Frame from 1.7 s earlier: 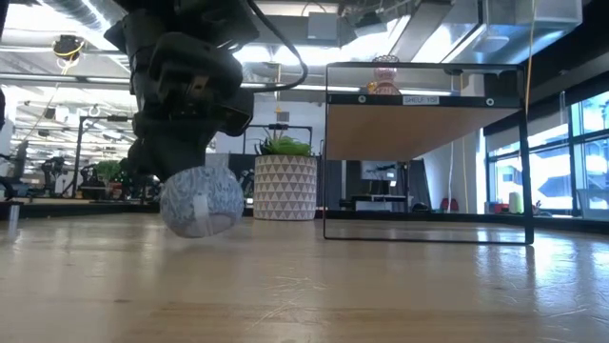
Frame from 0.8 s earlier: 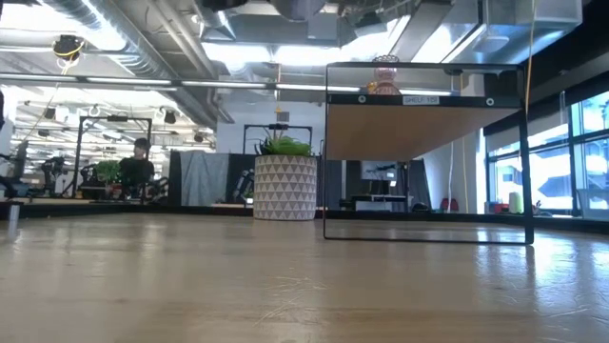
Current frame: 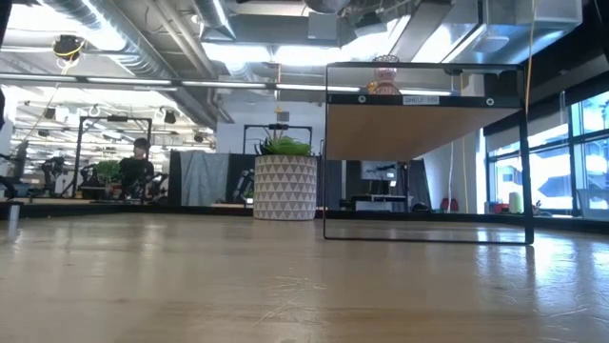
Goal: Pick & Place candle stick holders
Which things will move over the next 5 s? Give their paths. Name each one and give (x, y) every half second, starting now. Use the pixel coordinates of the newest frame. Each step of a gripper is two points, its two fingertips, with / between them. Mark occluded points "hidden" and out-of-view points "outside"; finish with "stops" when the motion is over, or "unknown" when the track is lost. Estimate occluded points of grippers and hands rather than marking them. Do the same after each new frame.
blue and white patterned candle holder: (326, 1) hidden hidden hidden hidden hidden hidden hidden hidden (532, 16) (493, 57)
robot's left gripper: outside outside outside outside outside outside outside outside outside (290, 4)/outside (295, 21)/(308, 10)
robot's right gripper: outside outside outside outside outside outside outside outside outside (507, 6)/(510, 33) (470, 72)/(479, 95)

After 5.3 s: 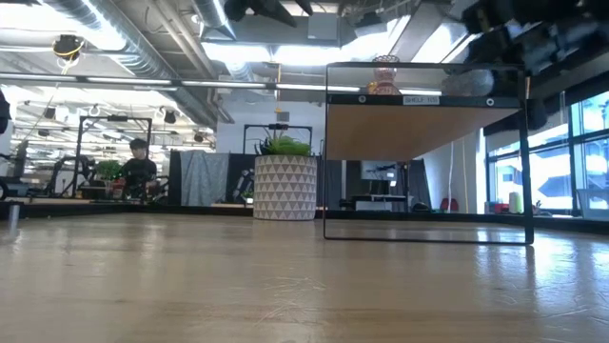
blue and white patterned candle holder: (469, 81) (456, 93) (458, 99) (461, 104) (462, 106) (462, 107) (462, 107) (461, 107) (458, 107) (454, 107) (447, 107)
robot's left gripper: (298, 23)/(311, 12) (295, 29)/(308, 19) (294, 29)/(307, 19) (300, 41)/(314, 32) (301, 45)/(314, 37) (300, 46)/(313, 38) (298, 48)/(311, 40) stops
robot's right gripper: (448, 83)/(456, 105) (429, 81)/(439, 108) (432, 93)/(449, 127) (437, 92)/(456, 122) (447, 95)/(469, 121) (463, 79)/(484, 106) (491, 91)/(499, 99) (486, 104)/(491, 108) (481, 108)/(485, 112) (469, 105)/(474, 110) (461, 106)/(466, 111)

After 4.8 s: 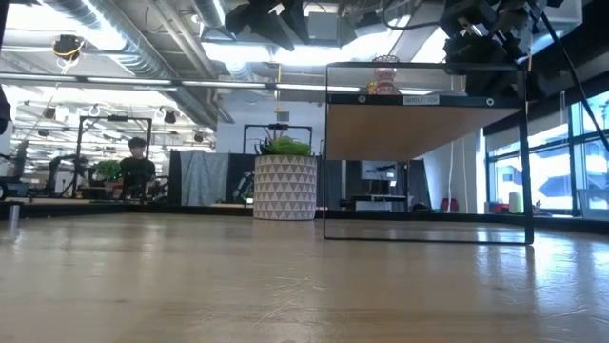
robot's right gripper: (465, 106)/(469, 110) (460, 105)/(465, 110) (462, 109)/(467, 113) (447, 117)/(451, 119) (430, 137)/(435, 139) (421, 133)/(426, 135) (413, 143)/(417, 145) (417, 115)/(421, 117) (454, 103)/(457, 107) (479, 92)/(482, 97) (475, 85)/(478, 91)

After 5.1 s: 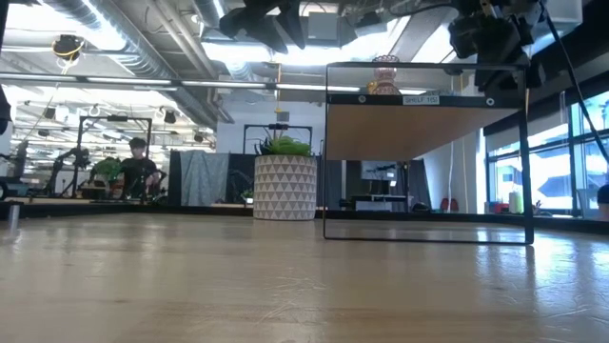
robot's left gripper: (290, 54)/(304, 48) (290, 54)/(304, 47) (290, 54)/(304, 47) (291, 54)/(304, 47) (291, 54)/(304, 47) (290, 55)/(303, 48) (290, 56)/(303, 49) (296, 53)/(309, 44) (296, 49)/(307, 39) (294, 52)/(307, 42) (303, 48)/(318, 36)
robot's right gripper: (476, 86)/(478, 92) (466, 96)/(469, 101) (458, 95)/(460, 100) (462, 100)/(465, 105) (459, 105)/(462, 109) (454, 103)/(457, 108) (456, 86)/(458, 91) outside outside outside outside

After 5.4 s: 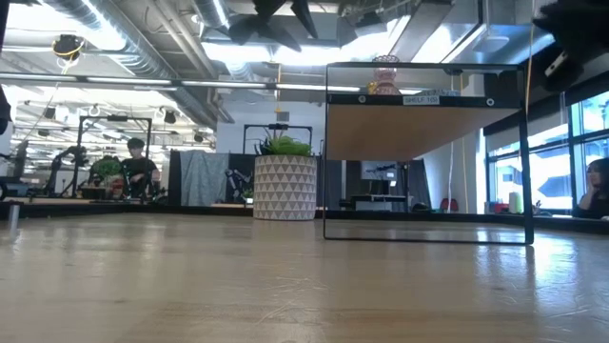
robot's right gripper: (546, 6)/(538, 16) (516, 33)/(511, 41) (478, 88)/(477, 93) (476, 108)/(476, 112) (480, 135)/(480, 138) (481, 167)/(481, 168) (483, 179)/(484, 179) (488, 182)/(488, 184) (483, 156)/(483, 158) (491, 136)/(489, 138) (488, 119)/(487, 119)

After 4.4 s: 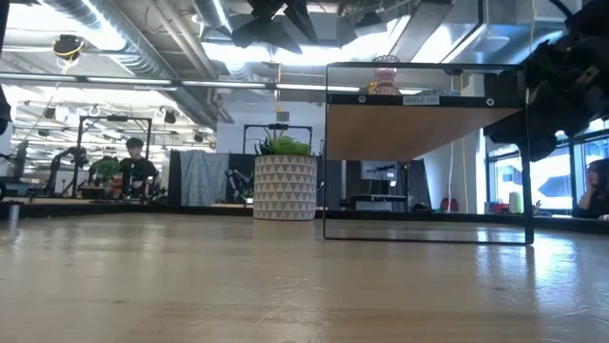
robot's left gripper: (304, 54)/(316, 42) (304, 54)/(317, 41) (304, 54)/(317, 41) (335, 12)/(336, 10) outside outside outside (185, 36)/(185, 36) (175, 106)/(175, 106) (168, 132)/(168, 132) (158, 144)/(158, 144)
robot's right gripper: (490, 141)/(488, 144) (486, 122)/(486, 122) stops

